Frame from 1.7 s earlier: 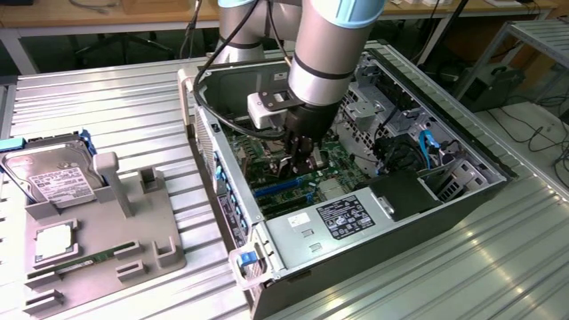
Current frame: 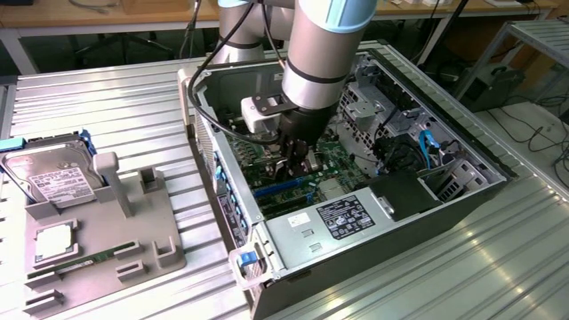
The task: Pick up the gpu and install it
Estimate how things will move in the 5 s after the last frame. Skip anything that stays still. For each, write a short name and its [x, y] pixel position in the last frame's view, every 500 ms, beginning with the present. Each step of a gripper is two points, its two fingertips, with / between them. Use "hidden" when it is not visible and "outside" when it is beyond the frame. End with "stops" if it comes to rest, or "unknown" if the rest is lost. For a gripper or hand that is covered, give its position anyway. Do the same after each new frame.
gripper: [285, 169]/[289, 177] [284, 169]/[288, 177] [284, 171]/[288, 178] [283, 172]/[287, 180] [283, 173]/[287, 181] [282, 173]/[286, 181] [282, 175]/[285, 183] [281, 177]/[285, 184] stops

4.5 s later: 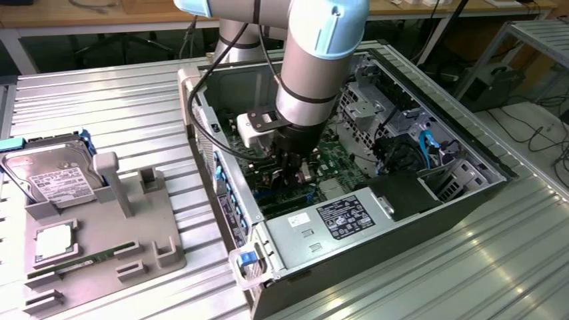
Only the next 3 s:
gripper: [281, 178]/[284, 186] [280, 180]/[284, 187] [280, 180]/[284, 188] [280, 180]/[284, 188] [280, 175]/[286, 185] [282, 166]/[288, 177] [284, 158]/[290, 169]

